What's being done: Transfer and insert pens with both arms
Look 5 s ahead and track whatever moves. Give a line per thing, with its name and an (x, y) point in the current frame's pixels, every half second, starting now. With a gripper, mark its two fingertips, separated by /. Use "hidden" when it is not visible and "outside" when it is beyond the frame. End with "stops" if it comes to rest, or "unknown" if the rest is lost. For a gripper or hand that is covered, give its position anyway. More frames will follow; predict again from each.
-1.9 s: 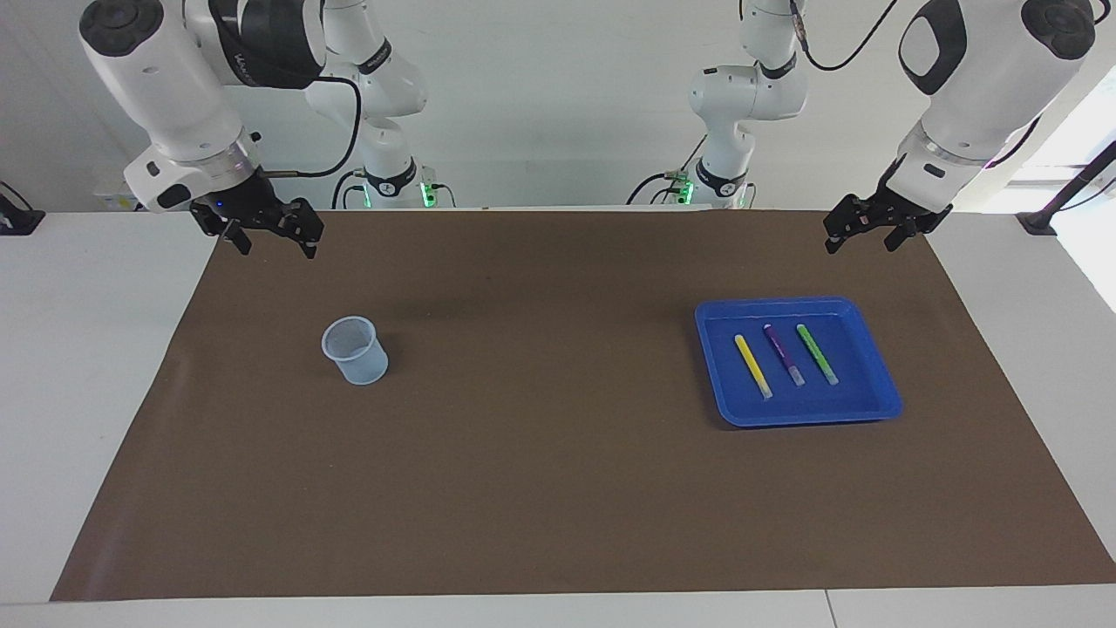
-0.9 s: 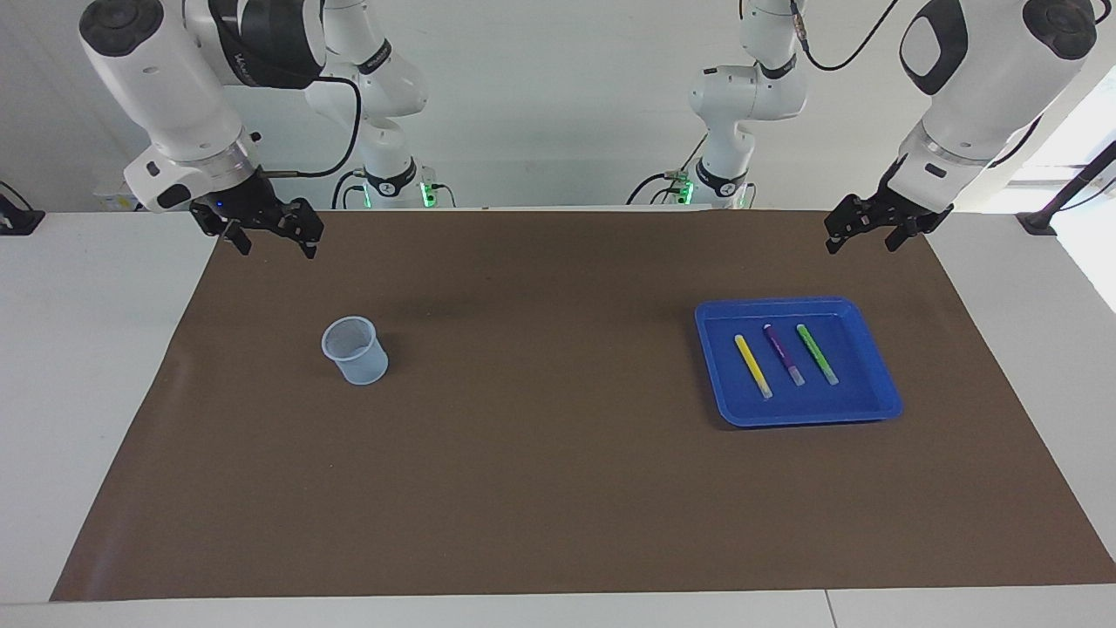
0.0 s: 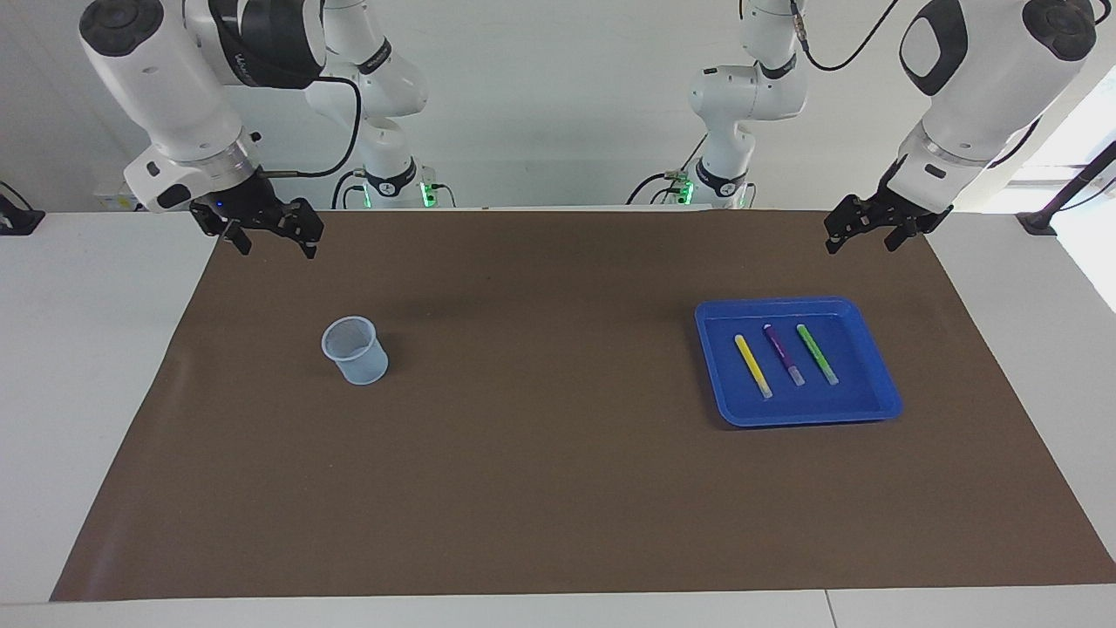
green pen: (816, 354) (816, 354) (816, 354) (816, 354) (816, 354) (816, 354) (816, 354) (819, 353) (822, 348) (819, 338) (769, 297)
robot's left gripper: (831, 249)/(886, 246) (829, 254)/(880, 250) (829, 288)/(873, 280) (812, 336)/(852, 327) (802, 347)/(841, 339) (806, 360)/(842, 352) (810, 363)/(835, 358) (817, 363)/(824, 362) (818, 359)/(825, 358) (813, 344)/(821, 341) (768, 311)/(773, 306)

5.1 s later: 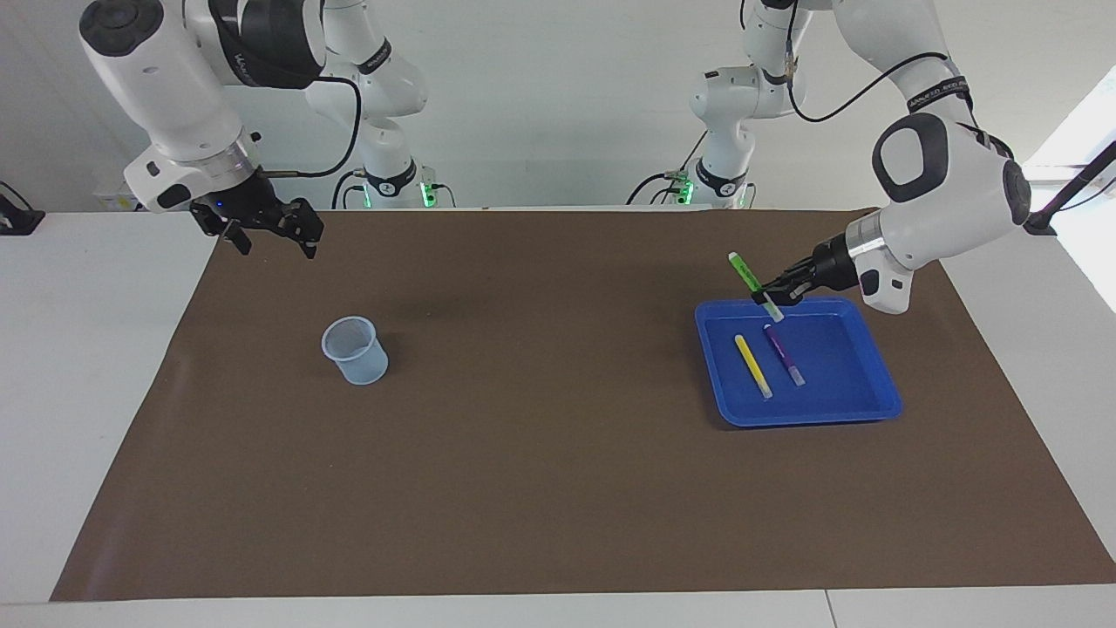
green pen: (755, 286) (707, 256) (665, 249) (632, 248) (605, 237) (580, 224) (579, 223) (579, 223) (567, 228) (485, 244) (352, 284)
robot's left gripper: (758, 302)/(762, 297) (702, 268)/(704, 262) (672, 263)/(673, 256) (626, 261)/(626, 253) (591, 239)/(591, 232) (581, 238)/(581, 231) (581, 238)/(580, 230) (584, 239)/(583, 232) (582, 239)/(582, 231) (590, 252)/(586, 215) (639, 277)/(626, 233)
robot's right gripper: (250, 250)/(311, 254) (277, 241)/(339, 240) (383, 222)/(435, 206) (487, 214)/(534, 200) (533, 218)/(574, 207) (541, 214)/(578, 202) (554, 209)/(582, 201) (561, 210)/(569, 207) (559, 209)/(568, 207) (470, 229)/(480, 226) (330, 271)/(341, 267)

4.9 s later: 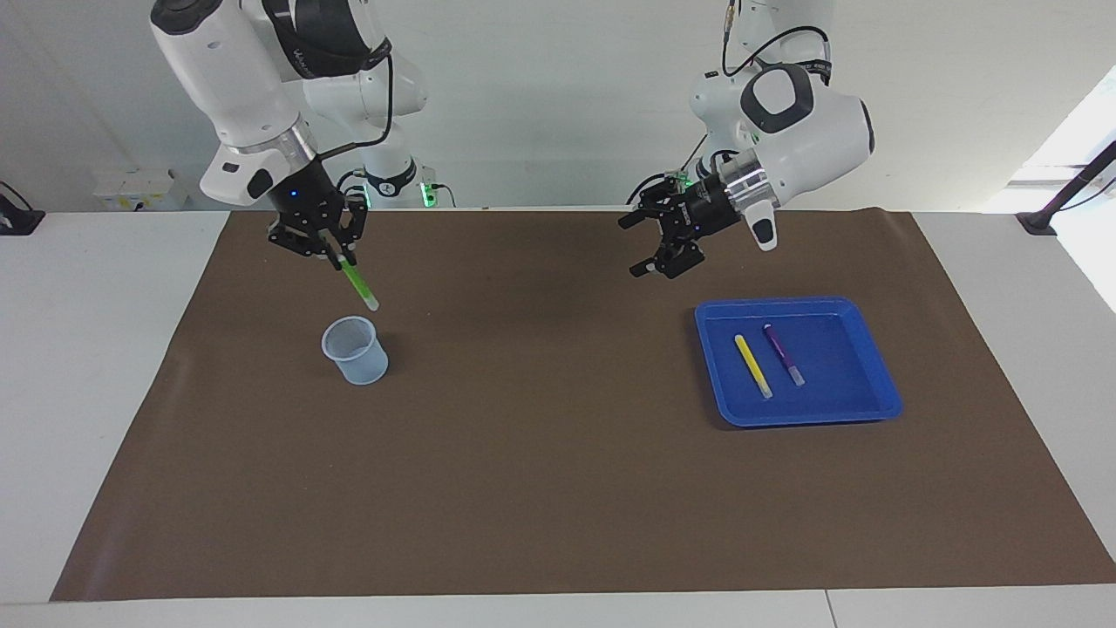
green pen: (356, 281) (343, 303) (345, 337) (344, 350) stops
robot's left gripper: (629, 272)/(618, 228) (650, 285)/(642, 243) (684, 280)/(693, 247) (728, 272)/(756, 253) (770, 268)/(812, 261) (787, 293)/(833, 289) (783, 345)/(827, 342) (780, 367)/(819, 359) (781, 371)/(811, 363) (791, 369)/(798, 367) (795, 370)/(802, 368)
robot's right gripper: (342, 266)/(353, 262) (313, 304)/(324, 300) (324, 316)/(336, 312) (315, 309)/(365, 289) (412, 281)/(455, 260) (502, 255)/(538, 245) (562, 251)/(596, 242) (575, 254)/(608, 245) stops

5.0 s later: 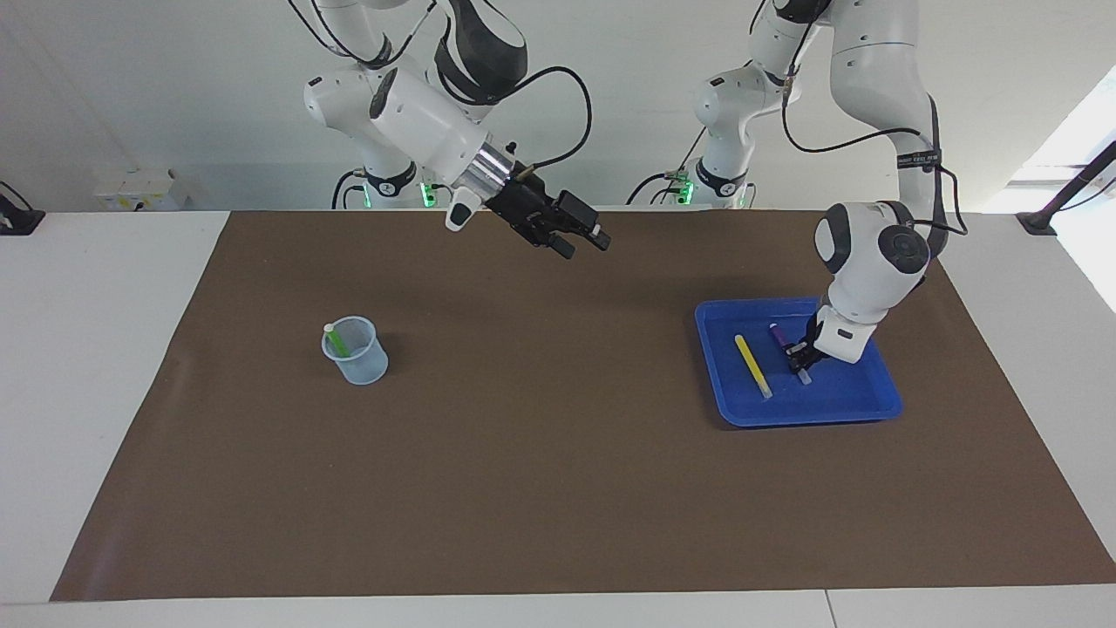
purple pen: (790, 352) (749, 324) (691, 283) (649, 262) (623, 250) (623, 249) (623, 249) (542, 258) (435, 282) (342, 321) (350, 327)
robot's left gripper: (794, 370)/(801, 368) (790, 343)/(796, 339) (710, 306)/(713, 299) (648, 279)/(650, 272) (633, 267)/(633, 259) (634, 267)/(634, 259) (636, 268)/(636, 260) (654, 283)/(655, 250) (711, 303)/(732, 279) (744, 349)/(782, 336) (738, 366)/(778, 358)
robot's right gripper: (573, 255)/(606, 247) (573, 256)/(605, 248) (576, 255)/(609, 246) (586, 251)/(619, 240) (597, 246)/(628, 235) (605, 246)/(626, 239) (608, 247)/(615, 245) (551, 254)/(560, 251) (366, 298)/(378, 293) (335, 321)/(345, 315) (346, 329)/(355, 324)

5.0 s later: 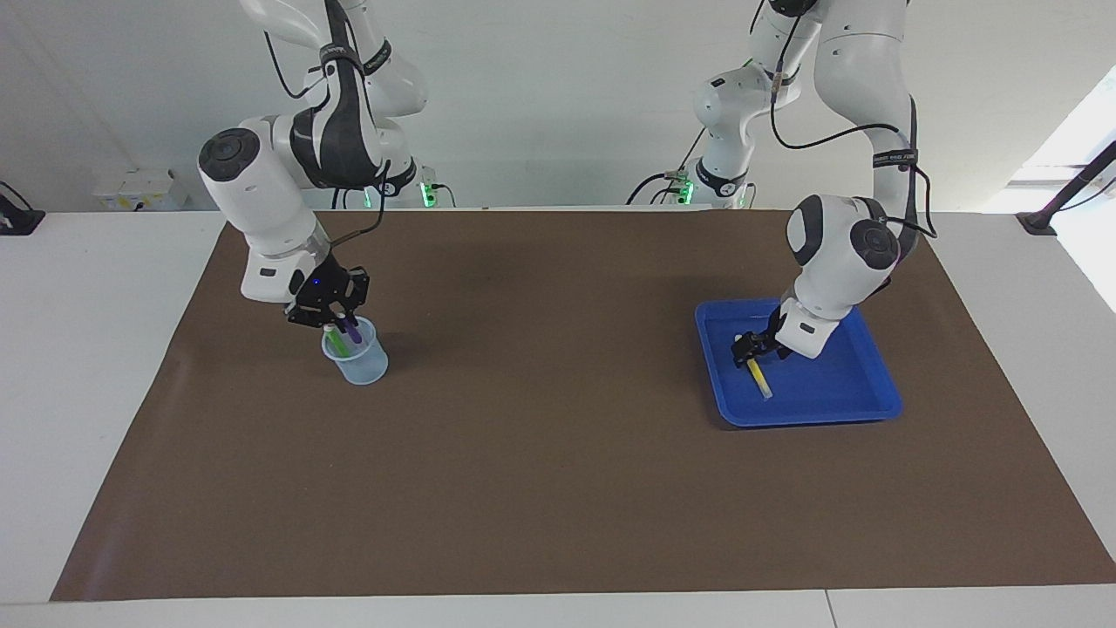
purple pen: (351, 328) (356, 337) (347, 350) stops
yellow pen: (753, 366) (753, 366) (753, 366) (755, 361) (737, 319) (674, 276) (646, 268) (609, 260) stops
robot's left gripper: (739, 366)/(778, 358) (734, 371)/(768, 365) (748, 371)/(756, 370) (753, 364)/(761, 362) (735, 325)/(741, 321) (671, 284)/(673, 277) (613, 268)/(614, 260) (609, 269)/(608, 262) stops
robot's right gripper: (346, 330)/(356, 324) (340, 337)/(367, 321) (330, 323)/(376, 295) (411, 304)/(460, 278) (486, 287)/(530, 269) (523, 283)/(553, 273) (568, 267)/(597, 258) (568, 260)/(597, 249) (569, 252)/(595, 243) (573, 251)/(592, 244) (578, 248)/(586, 245)

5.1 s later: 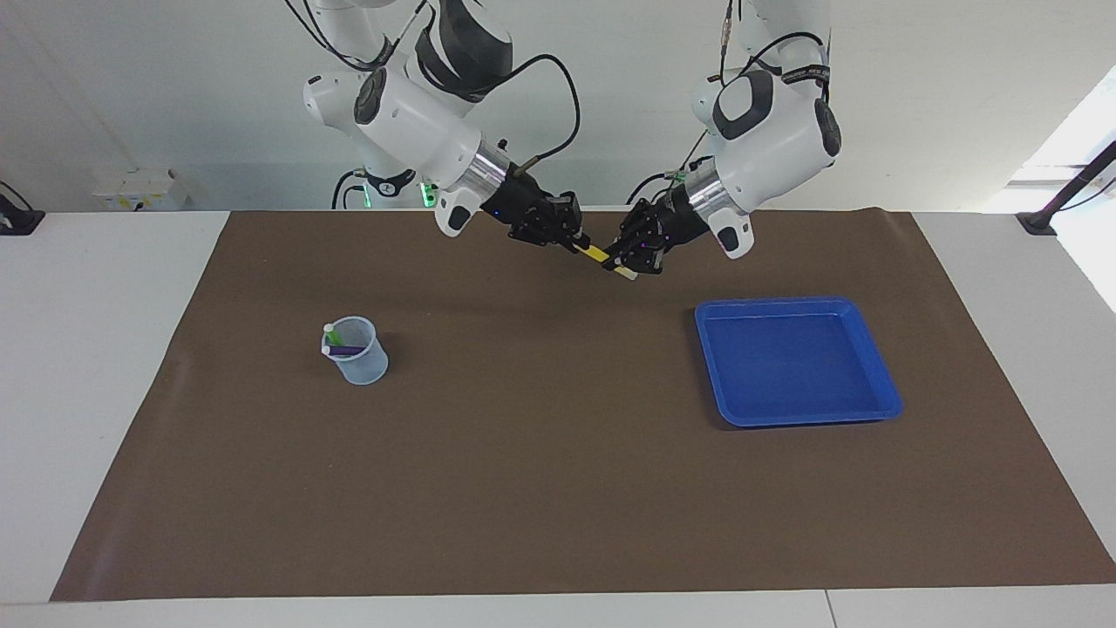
yellow pen: (603, 258) (519, 266) (378, 287) (358, 308) (355, 323) (355, 333) (356, 347) stops
robot's left gripper: (604, 270)/(603, 259) (618, 286)/(613, 242) (656, 303)/(649, 260) (683, 305)/(692, 272) (729, 304)/(759, 285) (755, 309)/(786, 291) (758, 309)/(791, 291) (763, 309)/(799, 291) (774, 302)/(817, 289) (789, 262)/(839, 254) (789, 241)/(844, 235)
robot's right gripper: (574, 249)/(582, 246) (468, 251)/(477, 248) (362, 280)/(373, 275) (352, 303)/(361, 298) (347, 308)/(355, 302) (342, 313)/(365, 297) (343, 298)/(389, 269) (294, 243)/(355, 231) (226, 238)/(289, 234) (232, 242)/(295, 237) (224, 228)/(288, 224)

